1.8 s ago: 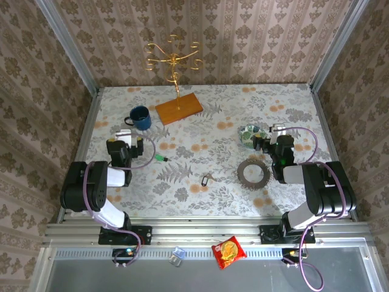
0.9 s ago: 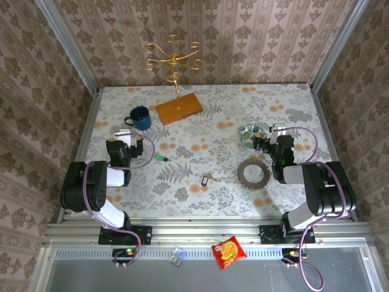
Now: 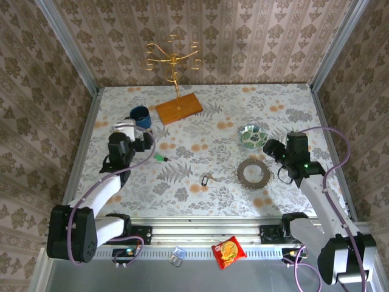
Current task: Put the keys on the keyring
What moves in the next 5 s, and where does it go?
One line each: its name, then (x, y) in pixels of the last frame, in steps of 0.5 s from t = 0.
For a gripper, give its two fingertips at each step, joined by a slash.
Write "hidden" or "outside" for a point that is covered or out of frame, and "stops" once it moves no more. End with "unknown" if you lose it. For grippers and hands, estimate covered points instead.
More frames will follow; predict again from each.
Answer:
robot's left gripper: (126, 131)/(147, 130) (173, 143)/(193, 150) (180, 143)/(200, 149) (179, 142)/(199, 148) stops
robot's right gripper: (269, 145)/(282, 154) (259, 176)/(267, 182) (251, 181)/(255, 182) (251, 184)/(253, 185) (257, 186)/(257, 186) (250, 180)/(256, 181) (251, 188)/(255, 189) (251, 184)/(257, 186) (250, 194)/(254, 196) (250, 191)/(253, 192) (251, 190)/(255, 192)

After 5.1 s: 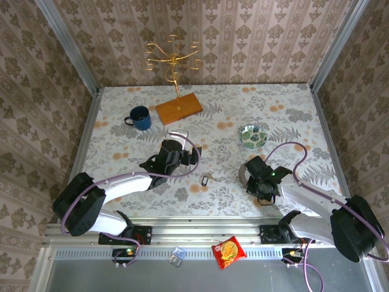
metal keyring disc with small rings: (254, 175) (254, 175) (254, 175) (254, 174) (250, 166) (237, 158) (220, 158) (208, 163) (203, 175) stops
robot's left gripper: (176, 141)/(197, 146) (176, 141)/(197, 146) (176, 141)/(197, 146) (176, 141)/(197, 146) (175, 132)/(197, 138) (164, 119)/(185, 125) (170, 119)/(181, 127) (189, 141)/(192, 149) (198, 154)/(198, 159) (200, 162)/(200, 168) (201, 165)/(201, 170)
robot's right gripper: (251, 190)/(255, 192) (251, 188)/(254, 189) (251, 187)/(253, 188) (252, 187)/(252, 187) (251, 173)/(251, 173) (243, 150)/(243, 150) (222, 149)/(223, 149) (212, 153)/(212, 153) (207, 163)/(207, 163) (204, 166)/(204, 166) (202, 165)/(202, 165)

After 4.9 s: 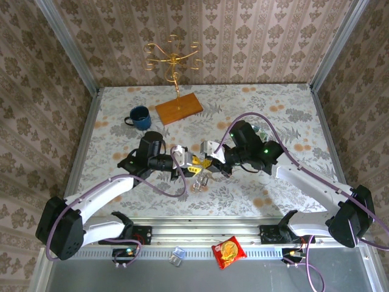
robot's right gripper: (203, 166)/(203, 166) (200, 167)/(200, 166) (204, 169)/(206, 155) (210, 168)/(215, 164) (205, 167)/(210, 165) (204, 166)/(207, 165) (205, 169)/(205, 169) (205, 176)/(207, 172) (208, 166)/(213, 159) (210, 170)/(212, 158) (204, 174)/(204, 163)

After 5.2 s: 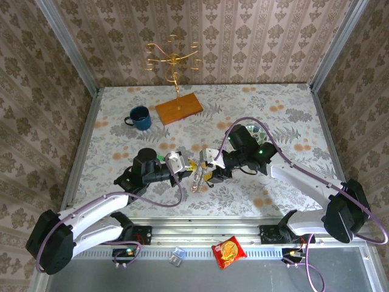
robot's left gripper: (196, 166)/(196, 166) (196, 166)/(196, 166) (196, 167)/(196, 167) (196, 168)/(196, 168) (196, 167)/(196, 167) (196, 169)/(196, 169) (198, 171)/(198, 172) (198, 172)/(198, 172) (198, 170)/(198, 174) (197, 172)/(197, 172) (187, 163)/(187, 163)
robot's right gripper: (203, 178)/(202, 167) (203, 185)/(201, 173) (203, 177)/(205, 166) (201, 175)/(202, 168) (200, 177)/(200, 173) (206, 170)/(207, 162) (202, 174)/(202, 167) (201, 172)/(201, 172) (200, 174)/(200, 174) (200, 177)/(199, 169) (212, 166)/(218, 162)

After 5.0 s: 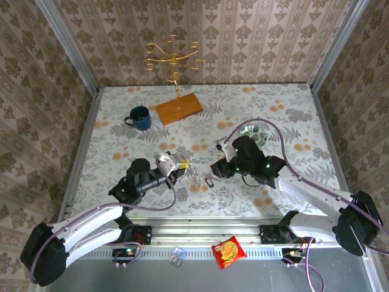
metal keyring disc with small rings: (192, 173) (181, 170) (173, 169) (169, 169) (166, 169) (165, 170) (165, 170) (164, 170) (164, 170) (168, 172) (189, 176)
key with black tag: (210, 181) (210, 181) (210, 181) (210, 181) (210, 181) (210, 181) (210, 181) (210, 181) (210, 182) (206, 173) (210, 175)
robot's left gripper: (188, 163)/(188, 163) (175, 161)/(175, 162) (165, 162)/(165, 162) (162, 162)/(162, 162) (161, 162)/(161, 162) (157, 162)/(157, 162) (157, 162)/(157, 162) (158, 162)/(158, 163) (158, 162)/(158, 163) (164, 165)/(164, 165) (183, 167)/(183, 167)
robot's right gripper: (212, 166)/(218, 162) (214, 182)/(221, 180) (207, 183)/(216, 180) (202, 177)/(209, 173) (205, 172)/(210, 165) (202, 175)/(205, 169) (203, 177)/(204, 174) (204, 177)/(205, 176) (206, 177)/(206, 177) (208, 171)/(208, 171) (209, 171)/(209, 171)

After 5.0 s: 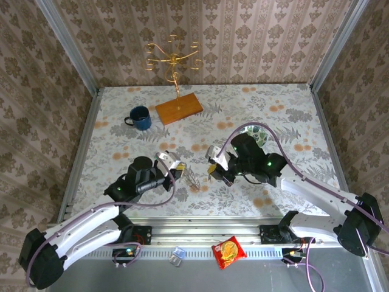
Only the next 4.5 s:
metal keyring disc with small rings: (189, 176) (195, 178) (197, 177) (197, 176) (196, 176) (196, 176) (195, 176) stops
key with black tag: (210, 175) (203, 175) (200, 171) (199, 171) (198, 170) (197, 170) (196, 170) (196, 171) (196, 174) (197, 177)
robot's left gripper: (183, 167)/(183, 167) (193, 171)/(194, 171) (195, 170)/(195, 170) (195, 170)/(195, 171) (194, 169)/(194, 169) stops
robot's right gripper: (209, 171)/(209, 171) (203, 170)/(203, 170) (199, 169)/(199, 169) (197, 168)/(197, 168) (197, 165)/(197, 165) (196, 164)/(196, 164) (196, 163)/(197, 162) (196, 164)/(197, 163) (198, 162)/(202, 158) (200, 170)/(201, 162)

